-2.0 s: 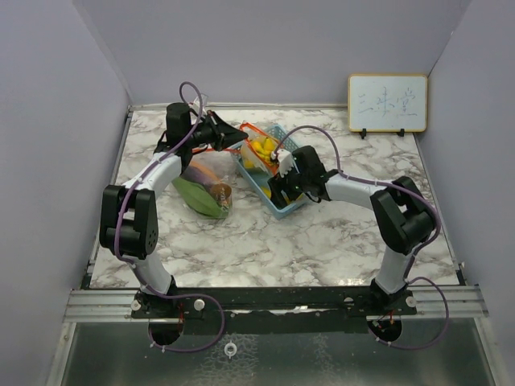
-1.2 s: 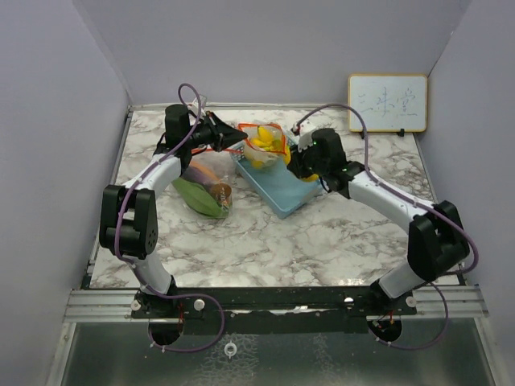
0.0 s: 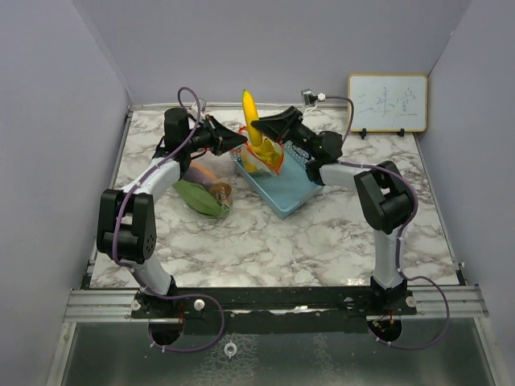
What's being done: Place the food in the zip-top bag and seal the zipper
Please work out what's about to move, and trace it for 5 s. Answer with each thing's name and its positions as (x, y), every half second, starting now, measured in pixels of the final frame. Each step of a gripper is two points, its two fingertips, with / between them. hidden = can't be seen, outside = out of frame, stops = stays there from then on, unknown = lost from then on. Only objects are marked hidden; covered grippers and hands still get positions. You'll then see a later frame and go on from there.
yellow banana: (251, 118) (252, 122) (253, 126) (254, 129) (258, 121) (263, 111) (268, 131) (274, 163) (276, 177) stops
clear zip-top bag with orange zipper and yellow fruit: (262, 152) (262, 152) (262, 152) (262, 152) (267, 145) (275, 137) (281, 133) (282, 146) (288, 161) stops
robot's left gripper: (246, 138)/(246, 138) (246, 136)/(246, 136) (247, 138)/(247, 138) (247, 136)/(247, 136) (247, 136)/(247, 136) (250, 118)/(250, 118) (249, 135)/(249, 135) (272, 127)/(272, 127) (277, 154)/(277, 154) (278, 153)/(278, 153) (280, 150)/(280, 150)
robot's right gripper: (253, 121)/(253, 120) (249, 126)/(250, 125) (249, 133)/(254, 129) (269, 122)/(281, 119) (275, 151)/(276, 151) (287, 131)/(288, 131) (300, 125)/(301, 124) (294, 129)/(295, 128) (280, 116)/(296, 110) (266, 128)/(280, 125) (273, 126)/(278, 125)

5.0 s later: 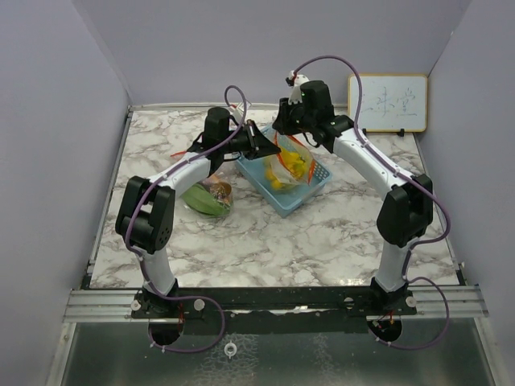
yellow banana: (276, 178) (270, 168) (260, 165) (265, 179) (265, 178) (264, 179) (264, 179) (264, 179) (262, 176) (257, 170) (254, 166)
clear zip-top bag with orange zipper and yellow fruit: (289, 163) (285, 158) (278, 160) (285, 173) (283, 174) (282, 174) (282, 174) (282, 174) (280, 171) (273, 162) (267, 155)
robot's left gripper: (280, 150)/(280, 150) (248, 136)/(261, 134) (244, 122)/(254, 137) (269, 134)/(273, 153) (269, 145)/(272, 156) (274, 150)/(274, 150) (273, 149)/(273, 149) (273, 149)/(273, 150) (273, 149)/(273, 149) (246, 131)/(246, 131) (242, 129)/(242, 129)
robot's right gripper: (273, 126)/(278, 125) (279, 121)/(280, 121) (276, 132)/(276, 131) (272, 138)/(273, 137) (272, 146)/(273, 144) (272, 146)/(273, 145) (271, 148)/(274, 141) (267, 148)/(269, 144) (268, 145)/(269, 144) (285, 150)/(286, 149) (308, 151)/(310, 150)

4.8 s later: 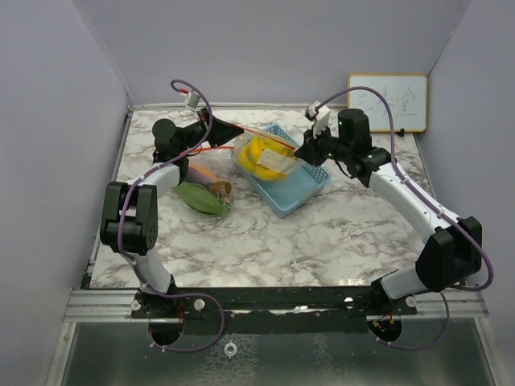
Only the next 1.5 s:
robot's left gripper: (242, 127)/(242, 127) (241, 130)/(242, 130) (239, 132)/(249, 133) (225, 144)/(250, 143)
robot's right gripper: (298, 152)/(299, 151) (317, 150)/(319, 149) (308, 135)/(336, 126) (307, 134)/(335, 126)

